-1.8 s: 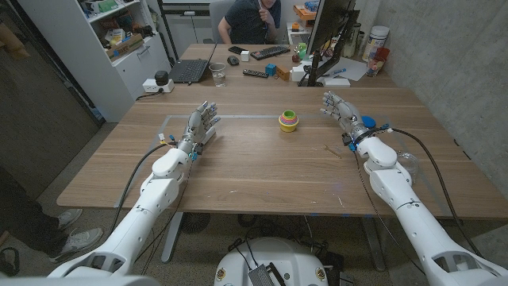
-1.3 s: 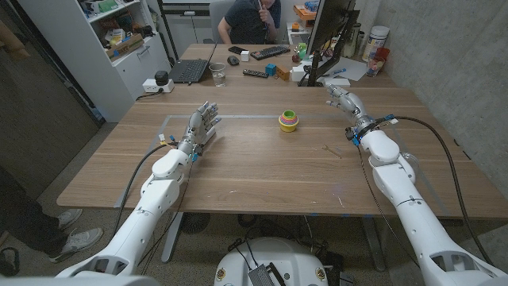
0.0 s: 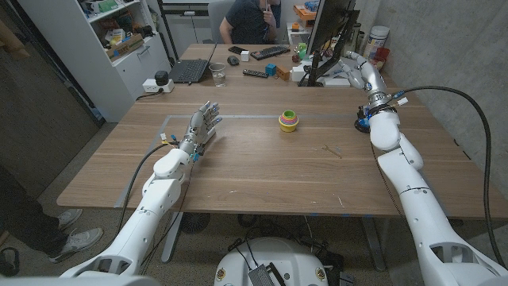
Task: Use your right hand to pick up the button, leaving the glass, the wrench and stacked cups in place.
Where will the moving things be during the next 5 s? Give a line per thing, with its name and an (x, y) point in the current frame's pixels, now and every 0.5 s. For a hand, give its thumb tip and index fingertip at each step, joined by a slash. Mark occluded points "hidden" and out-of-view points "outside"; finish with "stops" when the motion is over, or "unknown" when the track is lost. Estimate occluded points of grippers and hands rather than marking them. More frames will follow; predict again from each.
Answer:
right robot hand: (339, 63)/(345, 53) (343, 56)/(356, 44) (348, 52)/(367, 36) (353, 49)/(373, 30) (356, 53)/(377, 32) (359, 61)/(383, 39) (362, 68)/(386, 49) (366, 75)/(387, 60) (367, 85)/(384, 71) (367, 91)/(381, 79) (366, 97)/(378, 86)
gloved human hand: outside outside outside outside outside outside (24, 12)/(22, 0) (33, 21)/(37, 0) (40, 30)/(52, 6) (43, 37)/(60, 17) (46, 44)/(67, 28)

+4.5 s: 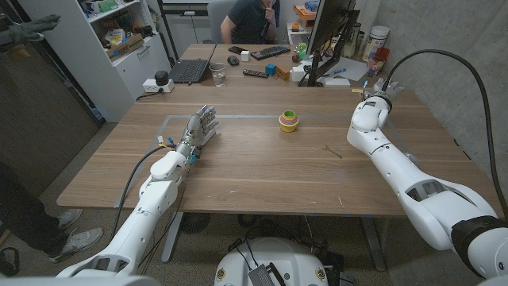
right robot hand: (367, 91)/(381, 79) (366, 97)/(378, 86) (365, 102)/(375, 93) (364, 107)/(371, 98) (362, 112)/(371, 103) (361, 117)/(370, 109) (360, 120)/(370, 112) (360, 123)/(369, 114) (360, 119)/(369, 110) (360, 116)/(369, 106) (359, 111)/(369, 102)
gloved human hand: (43, 37)/(60, 17) (46, 44)/(67, 28) (49, 52)/(72, 37) (55, 60)/(77, 44) (53, 64)/(77, 49) (52, 68)/(77, 55) (51, 70)/(71, 61) (49, 73)/(63, 67) (45, 64)/(59, 57) (41, 55)/(54, 47) (37, 46)/(49, 37)
seated person's right-side hand: (268, 8)/(265, 10) (268, 9)/(265, 10) (268, 9)/(264, 10) (267, 10)/(264, 12) (266, 10)/(262, 12) (265, 10)/(261, 12) (265, 10)/(262, 11) (265, 9)/(262, 10) (263, 9)/(260, 11) (261, 10)/(257, 13) (258, 10)/(255, 13)

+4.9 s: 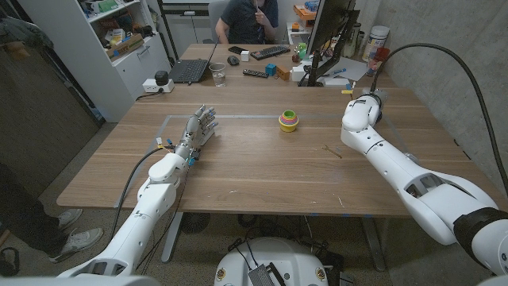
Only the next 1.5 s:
right robot hand: (360, 113)/(369, 103) (358, 105)/(368, 95) (357, 98)/(366, 86) (357, 91)/(366, 80)
gloved human hand: (38, 48)/(50, 39) (31, 38)/(45, 29) (24, 29)/(40, 20) (21, 25)/(37, 16)

